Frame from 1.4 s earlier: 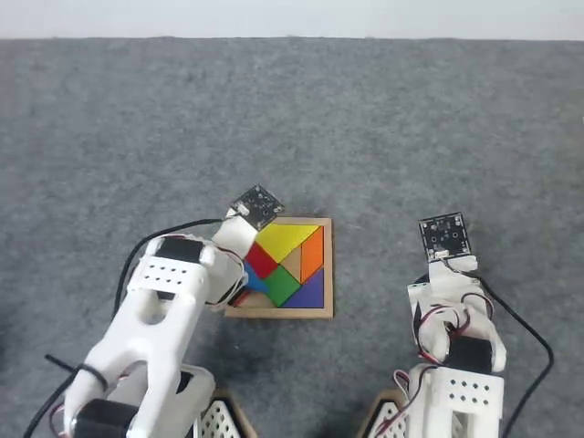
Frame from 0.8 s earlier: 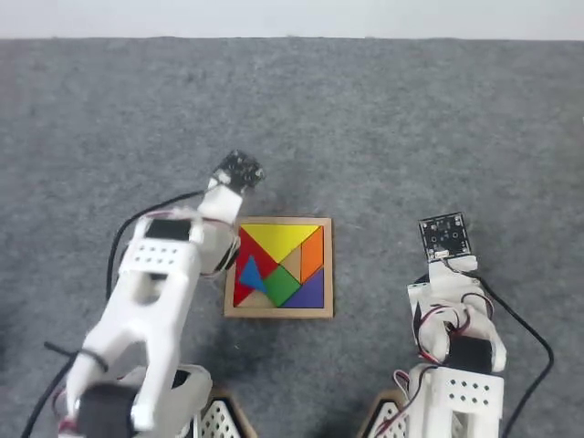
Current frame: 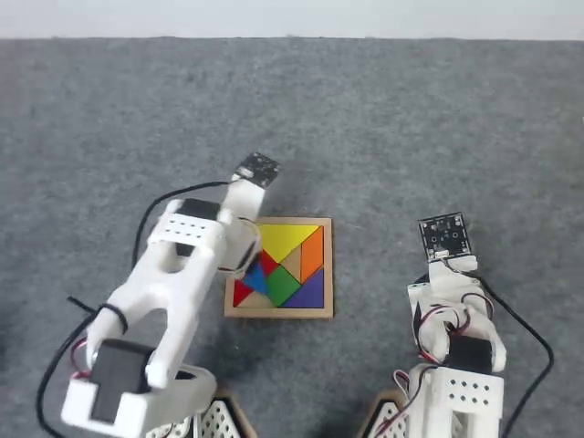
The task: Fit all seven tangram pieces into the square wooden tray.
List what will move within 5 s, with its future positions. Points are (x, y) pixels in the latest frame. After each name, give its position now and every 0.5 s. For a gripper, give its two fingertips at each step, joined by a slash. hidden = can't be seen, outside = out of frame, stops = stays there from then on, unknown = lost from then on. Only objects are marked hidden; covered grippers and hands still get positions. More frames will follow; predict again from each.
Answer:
small blue triangle piece: (256, 277) (269, 288) hidden hidden hidden (246, 289) stops
left gripper: (235, 262)/(245, 268) (253, 267)/(262, 274) (265, 284)/(273, 291) (256, 282)/(265, 289) (248, 280)/(257, 287) (240, 278)/(249, 285) (235, 274)/(244, 281) (239, 278)/(249, 285) stops

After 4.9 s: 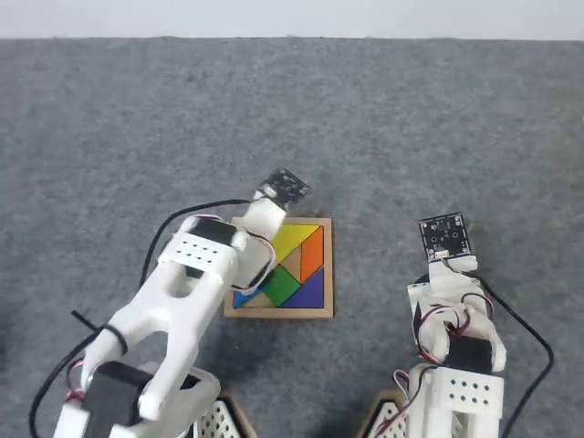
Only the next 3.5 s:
small blue triangle piece: (245, 292) (249, 296) (256, 299) stops
left gripper: (240, 274)/(249, 281) (250, 279)/(259, 287) (247, 277)/(256, 285) (206, 270)/(217, 276) (187, 272)/(199, 278) (189, 278)/(201, 284) (193, 280)/(205, 287) (193, 280)/(205, 287)

